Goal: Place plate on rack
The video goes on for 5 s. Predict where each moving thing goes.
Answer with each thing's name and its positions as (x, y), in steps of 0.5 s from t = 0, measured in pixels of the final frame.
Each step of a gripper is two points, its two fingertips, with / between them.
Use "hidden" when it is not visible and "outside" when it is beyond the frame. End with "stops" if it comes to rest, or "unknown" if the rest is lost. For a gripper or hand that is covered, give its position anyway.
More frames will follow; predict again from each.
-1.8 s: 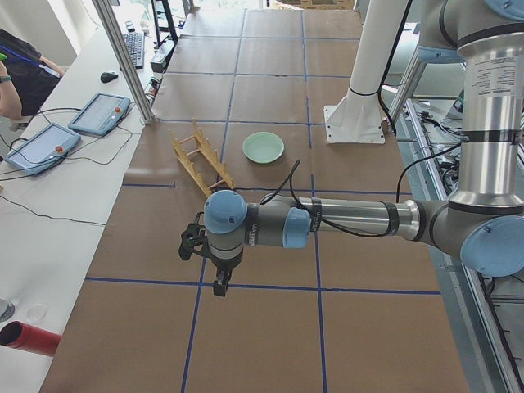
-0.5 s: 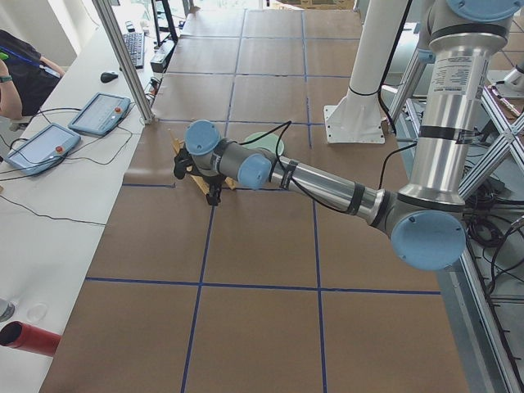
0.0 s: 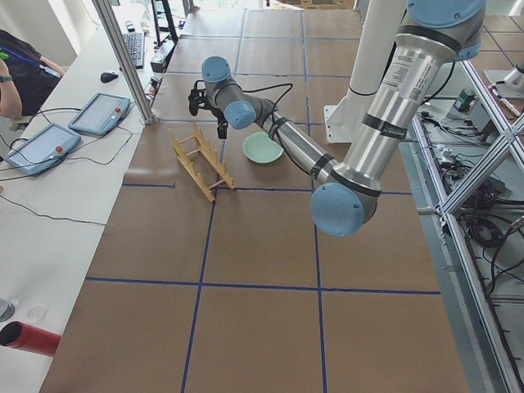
light green plate: (263, 147) (263, 147) (263, 147) (263, 147) (263, 147) (261, 144) (260, 141) (244, 123) (222, 101) (200, 78) (188, 94)
black robot gripper: (222, 139)/(223, 136) (235, 130)/(237, 126) (248, 128)/(249, 125) (255, 137)/(256, 134) (255, 138)/(256, 135) (255, 132)/(256, 130) (255, 127)/(256, 124) (237, 109)/(238, 107) (211, 86)/(213, 84) (185, 64)/(187, 62) (177, 90)/(179, 88)

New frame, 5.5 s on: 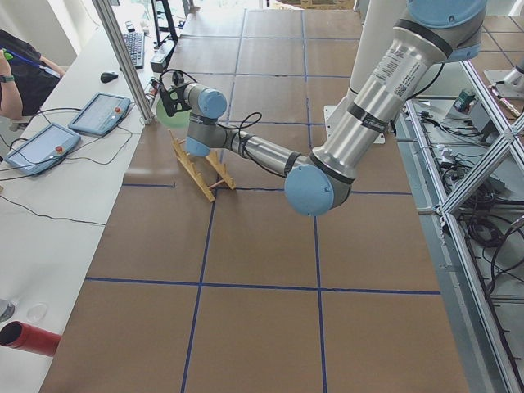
light green plate: (177, 108) (177, 113) (179, 118) (182, 124) (185, 129) stops
black robot gripper: (169, 115)/(172, 112) (171, 120)/(174, 117) (174, 125)/(177, 123) (177, 132)/(180, 130) (180, 138)/(183, 136) (181, 143)/(184, 140) (181, 147)/(184, 144) (184, 170)/(186, 167) (189, 215)/(191, 211) (194, 260)/(196, 256) (204, 279)/(206, 275)

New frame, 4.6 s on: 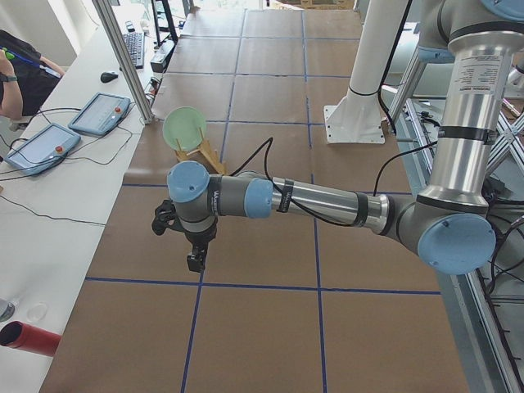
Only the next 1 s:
black robot gripper: (195, 272)/(197, 268) (207, 281)/(209, 277) (219, 291)/(221, 286)

